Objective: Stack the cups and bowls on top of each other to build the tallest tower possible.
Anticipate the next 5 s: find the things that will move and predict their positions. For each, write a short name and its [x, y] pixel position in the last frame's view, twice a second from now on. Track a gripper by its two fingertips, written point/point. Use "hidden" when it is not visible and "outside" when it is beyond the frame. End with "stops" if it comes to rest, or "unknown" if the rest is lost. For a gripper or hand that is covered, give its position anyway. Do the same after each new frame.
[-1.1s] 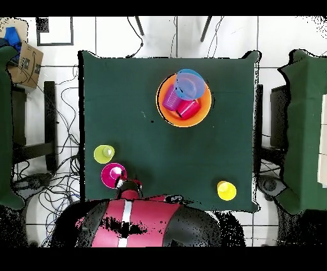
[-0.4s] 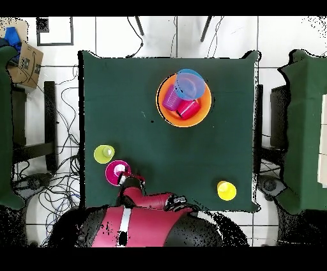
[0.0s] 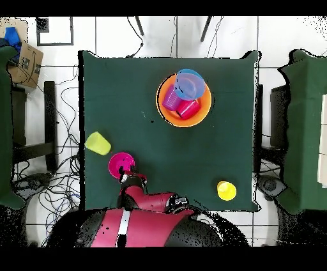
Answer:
pink bowl: [122, 166] [122, 163] [125, 162] [135, 156] [142, 148] [142, 145] [133, 147] [127, 146] [125, 147] [126, 146] [142, 140]
lime green cup: [98, 144] [98, 127] [106, 120] [106, 121] [101, 125] [95, 130] [97, 128] [101, 124] [101, 123] [100, 125] [99, 126]
gripper: [134, 166]/[134, 166] [134, 163]/[134, 163] [138, 163]/[138, 163] [146, 157]/[146, 157] [157, 150]/[157, 150] [154, 147]/[154, 147] [146, 148]/[146, 148] [141, 147]/[141, 147] [138, 147]/[138, 147] [138, 148]/[138, 148] [171, 139]/[171, 139]

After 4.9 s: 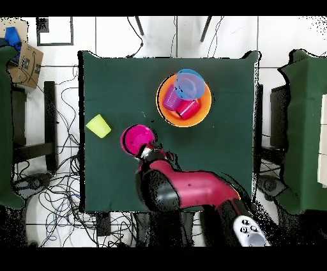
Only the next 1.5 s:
pink bowl: [137, 141] [184, 130] [188, 120] [184, 111]
gripper: [168, 140]/[168, 140] [203, 133]/[203, 133] [205, 121]/[205, 121] [199, 111]/[199, 111]

